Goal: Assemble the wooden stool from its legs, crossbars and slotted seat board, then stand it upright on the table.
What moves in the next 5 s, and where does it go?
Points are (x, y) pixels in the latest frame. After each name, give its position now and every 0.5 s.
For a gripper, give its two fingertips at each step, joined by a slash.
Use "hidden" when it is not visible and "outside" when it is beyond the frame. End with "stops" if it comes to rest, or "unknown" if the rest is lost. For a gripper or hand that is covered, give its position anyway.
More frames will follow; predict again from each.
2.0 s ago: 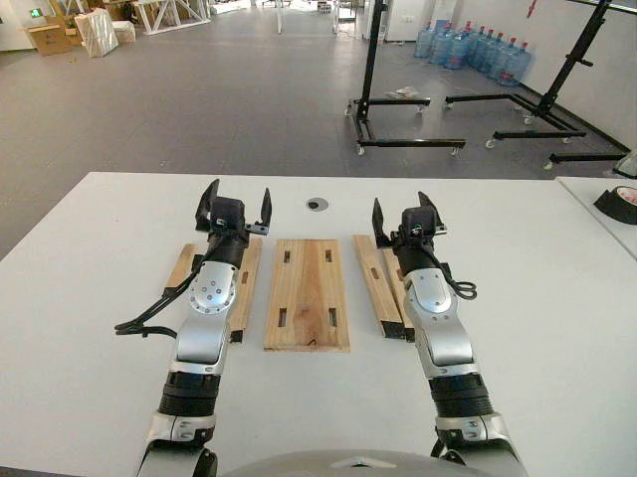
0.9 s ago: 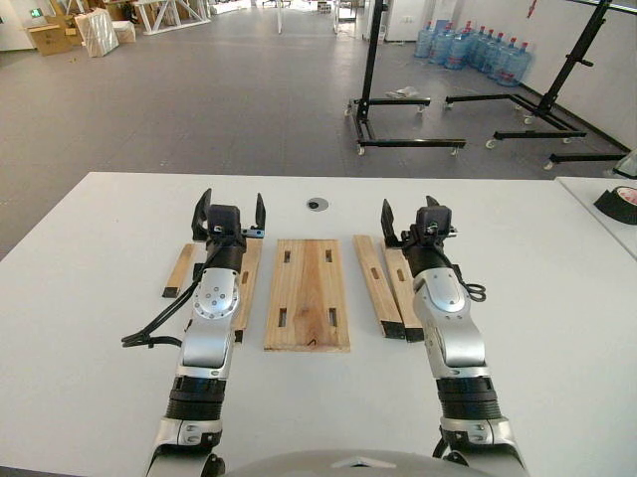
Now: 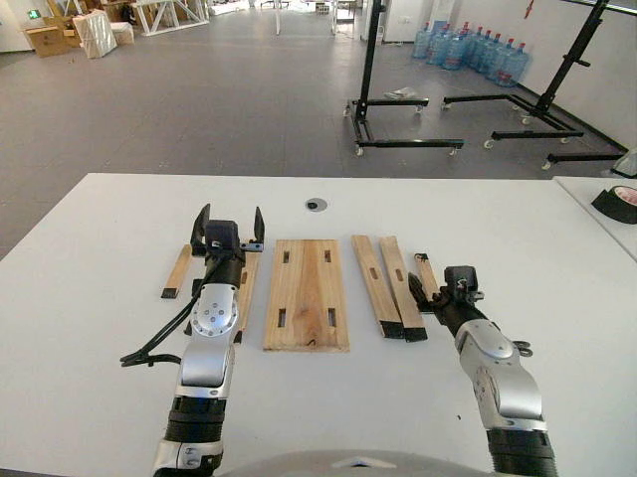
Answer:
short wooden crossbar: (429, 282) (429, 282) (425, 283) (384, 189) (360, 212) (336, 235) (313, 258) (289, 253) (236, 236) (196, 242) (199, 252)
left gripper: (209, 204)/(258, 207) (217, 209)/(264, 215) (217, 212)/(264, 217) (275, 206)/(281, 202) (277, 213)/(285, 211) (279, 220)/(290, 220) (281, 227)/(295, 230) (261, 222)/(275, 226) (211, 205)/(224, 209) (174, 209)/(187, 214) (179, 221)/(192, 226)
right gripper: (410, 273)/(456, 270) (419, 291)/(462, 288) (422, 295)/(445, 295) (385, 209)/(404, 203) (363, 231)/(380, 222) (341, 254)/(356, 241) (320, 276)/(331, 260) (330, 264)/(351, 241) (349, 246)/(386, 224) (377, 235)/(423, 226) (374, 235)/(420, 225)

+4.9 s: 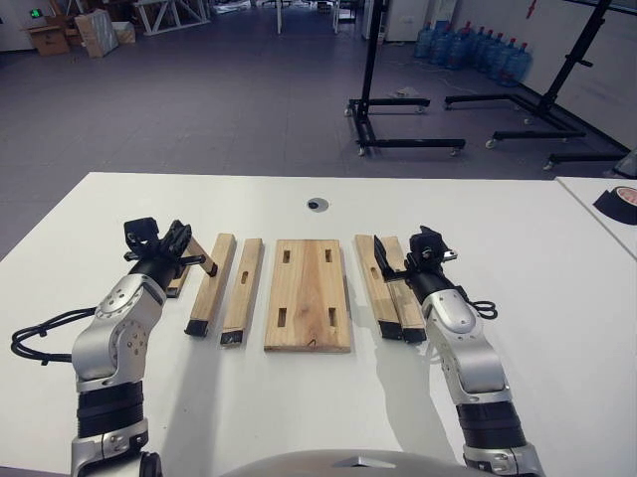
short wooden crossbar: (198, 252) (201, 252) (203, 252) (201, 250) (200, 249) (200, 249) (200, 249) (200, 249) (200, 249) (195, 249) (174, 195)
wooden stool leg: (212, 284) (211, 285) (211, 285) (210, 284) (210, 284) (210, 284) (210, 284) (210, 284) (210, 284) (204, 279) (200, 221)
left gripper: (177, 221)/(190, 226) (187, 222)/(198, 227) (193, 222)/(203, 227) (187, 221)/(201, 221) (170, 170)/(187, 169) (162, 157)/(181, 157) (157, 157)/(177, 158) (190, 242)/(210, 242) (192, 289)/(222, 290) (186, 296)/(212, 296) (184, 248)/(211, 244)
right gripper: (375, 236)/(421, 227) (368, 232)/(414, 220) (364, 230)/(409, 215) (371, 233)/(417, 219) (371, 237)/(416, 223) (373, 243)/(418, 229) (376, 249)/(421, 236) (381, 254)/(426, 242) (378, 257)/(423, 243) (374, 258)/(418, 244) (374, 240)/(419, 231)

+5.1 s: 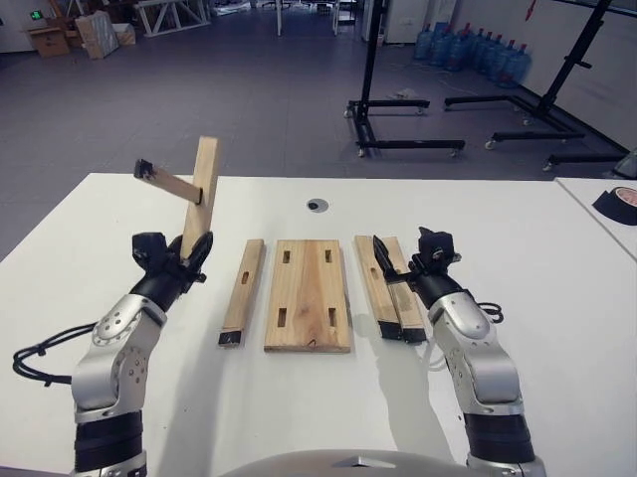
short wooden crossbar: (169, 182) (231, 211) (253, 228) (261, 235) (279, 222) (327, 175) (302, 215) (307, 234) (304, 240) (301, 247) (299, 253)
wooden stool leg: (199, 207) (292, 246) (316, 266) (322, 275) (345, 251) (373, 186) (342, 221) (353, 236) (351, 241) (348, 246) (347, 249)
slotted wooden seat board: (308, 294) (308, 294) (308, 294) (308, 294) (308, 294) (308, 294) (308, 294) (296, 313) (296, 327) (296, 340) (296, 351)
left gripper: (183, 236)/(211, 232) (257, 281)/(276, 295) (275, 301)/(293, 319) (280, 306)/(299, 325) (287, 296)/(292, 311) (284, 307)/(294, 326) (290, 316)/(302, 341) (289, 315)/(303, 341) (295, 319)/(314, 345) (302, 322)/(325, 349) (308, 323)/(335, 349)
right gripper: (374, 236)/(420, 228) (342, 211)/(350, 227) (325, 224)/(321, 223) (326, 235)/(321, 228) (343, 225)/(339, 213) (355, 184)/(369, 167) (326, 227)/(333, 204) (338, 243)/(342, 221) (337, 247)/(340, 225) (336, 250)/(337, 230) (336, 252)/(334, 234)

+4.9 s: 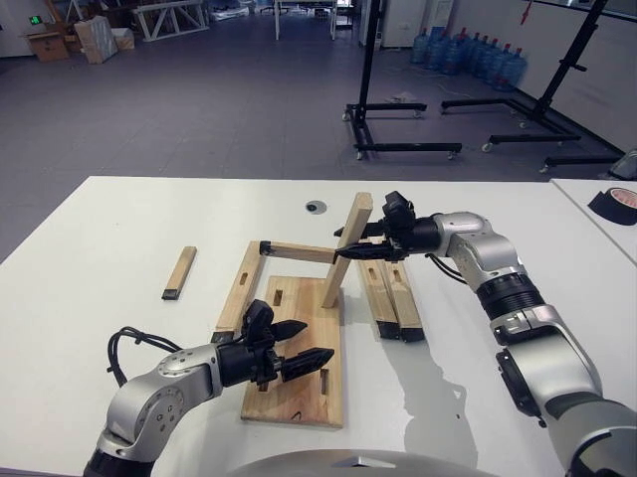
wooden stool leg: (402, 288) (402, 288) (402, 288) (402, 288) (402, 288) (403, 289) (385, 251) (362, 204) (318, 252) (299, 303) (301, 312)
left gripper: (308, 325)/(334, 352) (310, 315)/(338, 340) (322, 311)/(354, 337) (251, 287)/(287, 297) (209, 273)/(248, 273) (212, 275)/(252, 276) (230, 263)/(254, 272) (250, 248)/(256, 267) (256, 253)/(264, 269) (269, 269)/(278, 283) (279, 281)/(283, 294)
right gripper: (335, 252)/(334, 234) (336, 252)/(334, 234) (359, 289)/(357, 255) (385, 294)/(412, 278) (399, 298)/(442, 294) (396, 304)/(435, 299) (390, 284)/(421, 275) (384, 259)/(404, 244) (353, 306)/(365, 284) (340, 349)/(348, 323) (343, 358)/(348, 330)

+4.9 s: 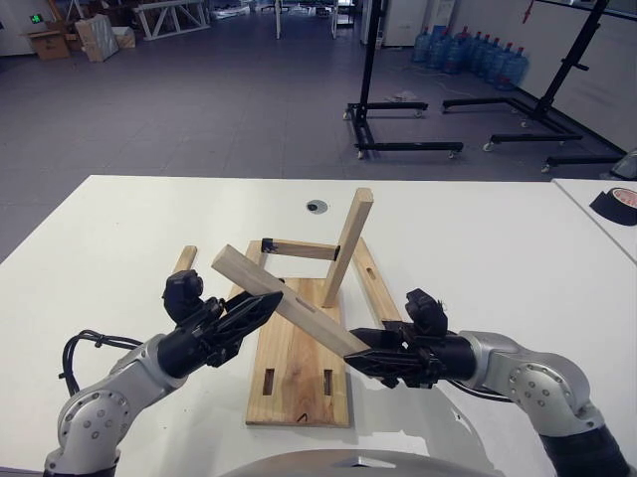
short wooden crossbar: (301, 248) (301, 248) (301, 248) (301, 249) (302, 249) (309, 254) (316, 258) (322, 260) stops
wooden stool leg: (349, 246) (349, 246) (349, 246) (349, 246) (349, 246) (357, 251) (365, 255) (371, 258) stops
slotted wooden seat board: (301, 352) (301, 352) (301, 352) (301, 352) (301, 352) (309, 358) (318, 363) (324, 367) stops
wooden stool leg: (301, 312) (301, 313) (249, 267) (246, 263) (243, 259) (248, 263) (253, 267) (258, 269) (270, 265) (279, 259) (272, 257)
left gripper: (279, 280)/(283, 293) (283, 284)/(287, 296) (243, 247)/(252, 264) (244, 244)/(252, 265) (245, 241)/(252, 265) (246, 246)/(254, 271) (248, 251)/(256, 276) (252, 254)/(261, 278) (270, 248)/(276, 273) (284, 241)/(288, 264) (273, 238)/(278, 257)
right gripper: (343, 358)/(349, 331) (343, 358)/(344, 328) (357, 355)/(358, 320) (355, 353)/(358, 318) (352, 352)/(358, 317) (350, 366)/(355, 325) (347, 379)/(352, 332) (345, 388)/(350, 337) stops

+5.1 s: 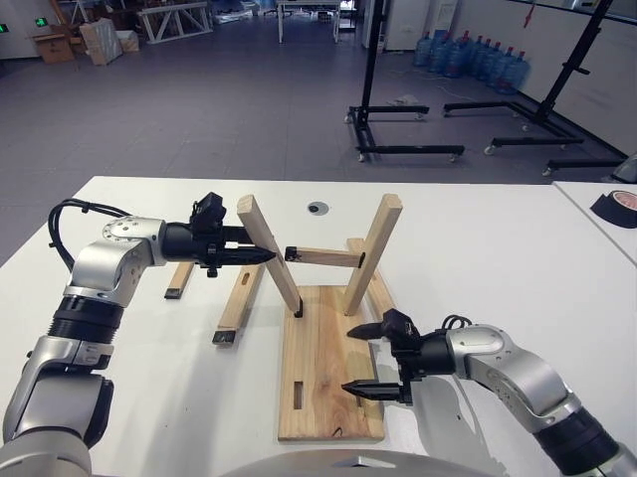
short wooden crossbar: (324, 257) (324, 255) (329, 253) (332, 256) (335, 258) (336, 259) (339, 262) (341, 261) (340, 261) (335, 259) (333, 257)
wooden stool leg: (372, 254) (372, 251) (376, 248) (379, 249) (382, 250) (383, 251) (387, 251) (388, 247) (387, 247) (383, 244) (381, 243)
slotted wooden seat board: (326, 363) (331, 360) (338, 358) (340, 358) (341, 358) (342, 358) (346, 357) (352, 355) (351, 355) (347, 355) (345, 354)
wooden stool leg: (271, 255) (274, 252) (282, 250) (285, 253) (288, 256) (290, 257) (294, 260) (297, 261) (295, 261) (289, 258) (288, 256)
left gripper: (271, 236)/(276, 254) (276, 235)/(280, 249) (283, 231)/(288, 243) (287, 234)/(292, 250) (291, 238)/(296, 256) (293, 239)/(298, 259) (297, 243)/(303, 262) (300, 246)/(306, 267) (295, 250)/(302, 272) (273, 268)/(284, 293) (265, 253)/(280, 278)
right gripper: (341, 387)/(346, 334) (339, 391)/(344, 337) (338, 393)/(343, 338) (337, 382)/(342, 327) (335, 371)/(342, 317) (313, 263)/(336, 205) (308, 250)/(319, 195) (314, 254)/(322, 198) (314, 259)/(325, 202) (315, 280)/(331, 225) (321, 256)/(352, 202)

